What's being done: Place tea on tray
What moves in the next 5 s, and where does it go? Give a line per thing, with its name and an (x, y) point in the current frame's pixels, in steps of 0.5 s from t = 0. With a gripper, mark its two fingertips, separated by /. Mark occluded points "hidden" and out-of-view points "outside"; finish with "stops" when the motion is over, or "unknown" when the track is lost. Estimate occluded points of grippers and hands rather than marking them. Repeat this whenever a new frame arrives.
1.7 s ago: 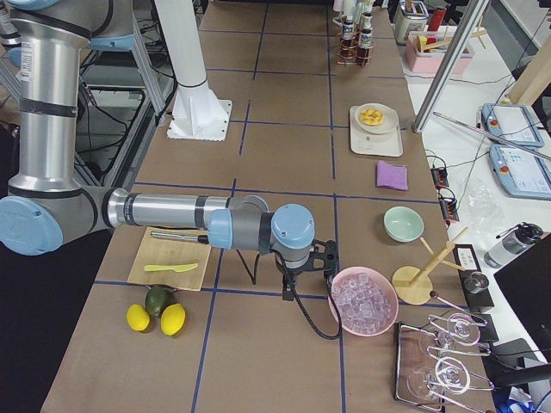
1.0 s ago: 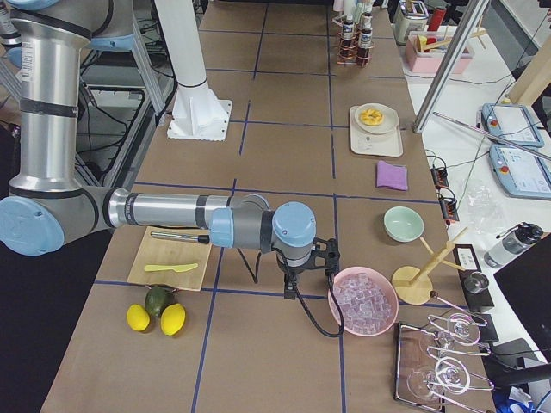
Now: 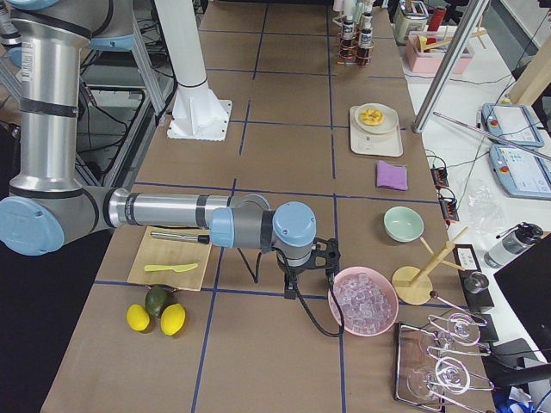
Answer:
robot's left gripper: outside outside outside outside (328, 1)/(328, 8) (340, 10)/(340, 18) (348, 12)/(347, 20) stops

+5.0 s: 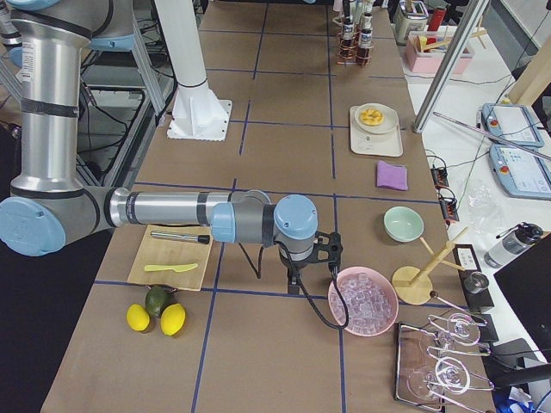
tea bottle with white cap: (347, 37) (347, 37) (347, 37) (347, 36) (348, 35) (348, 34) (349, 26) (350, 19) (350, 16) (341, 22) (331, 29)
robot's left gripper: (348, 16)/(348, 24) (349, 16)/(349, 24) (349, 17)/(349, 24) (349, 19)/(349, 23) (349, 19)/(349, 23) (351, 17)/(351, 21) (353, 8)/(353, 12) (353, 1)/(354, 4) outside outside outside/(337, 1)

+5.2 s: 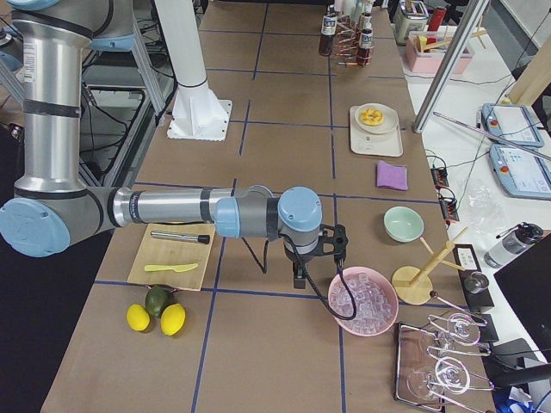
tea bottle with white cap: (328, 32) (320, 55) (314, 76) (309, 91) (304, 105) stops
robot's left gripper: (333, 8)/(333, 11) (322, 33)/(322, 37) (318, 62)/(319, 67) (311, 77)/(311, 82) (308, 85)/(308, 89) (310, 82)/(310, 91) (309, 74)/(310, 86) (306, 59)/(307, 70) (305, 34)/(303, 44) (300, 13)/(297, 25) outside/(295, 9)
robot's right gripper: (301, 250)/(300, 281) (305, 247)/(305, 278) (311, 241)/(312, 272) (310, 239)/(311, 270) (310, 240)/(311, 271) (310, 240)/(311, 271) (310, 239)/(311, 270) (323, 224)/(325, 255) (337, 166)/(338, 193) (326, 127)/(323, 150) (315, 98)/(311, 118)

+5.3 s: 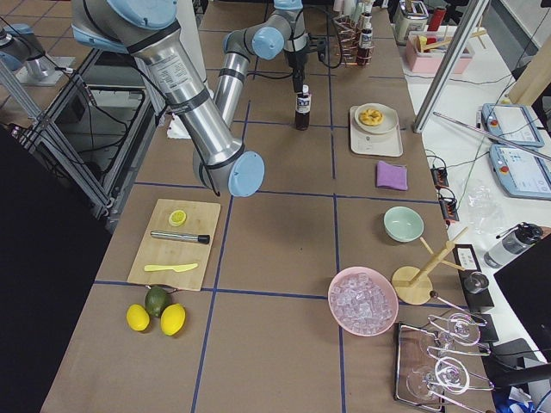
tea bottle with white cap: (303, 108) (303, 108) (303, 108) (303, 108) (303, 108) (303, 108) (303, 108) (305, 106) (311, 103) (341, 99) (374, 108)
robot's right gripper: (304, 82)/(303, 99) (299, 69)/(298, 83) (306, 69)/(306, 82) (309, 73)/(311, 85) (309, 81)/(311, 93) (308, 87)/(309, 94) (306, 89)/(307, 94) (305, 88)/(306, 93) (310, 84)/(311, 89) (344, 77)/(345, 81) (382, 84)/(383, 89)

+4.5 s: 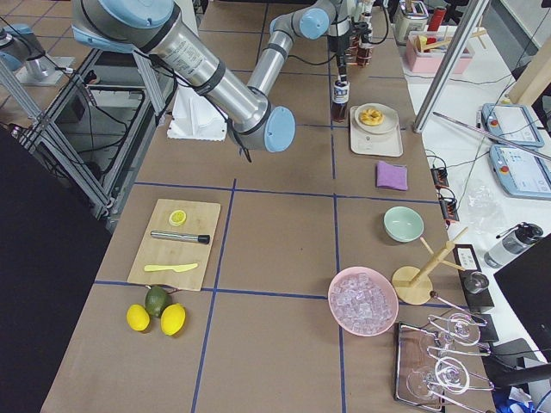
tea bottle with white cap: (340, 99) (373, 107) (381, 116) (384, 123) (383, 124) stops
robot's right gripper: (343, 77)/(344, 81) (381, 84)/(382, 89) (394, 95)/(394, 100) (393, 101)/(394, 107) (390, 105)/(391, 110) (390, 106)/(391, 111) (389, 101)/(392, 114) (388, 90)/(391, 105) (361, 85)/(364, 102) (337, 123)/(343, 141) (325, 172)/(334, 194)

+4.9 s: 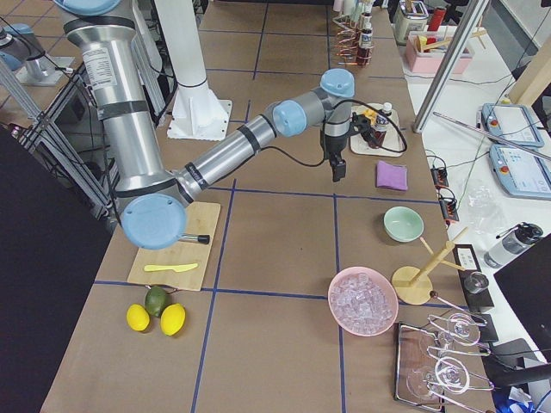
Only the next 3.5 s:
robot's right gripper: (327, 164)/(336, 184) (315, 224)/(324, 252) (303, 263)/(308, 295) (290, 280)/(291, 314) (297, 279)/(296, 313) (299, 272)/(299, 305) stops

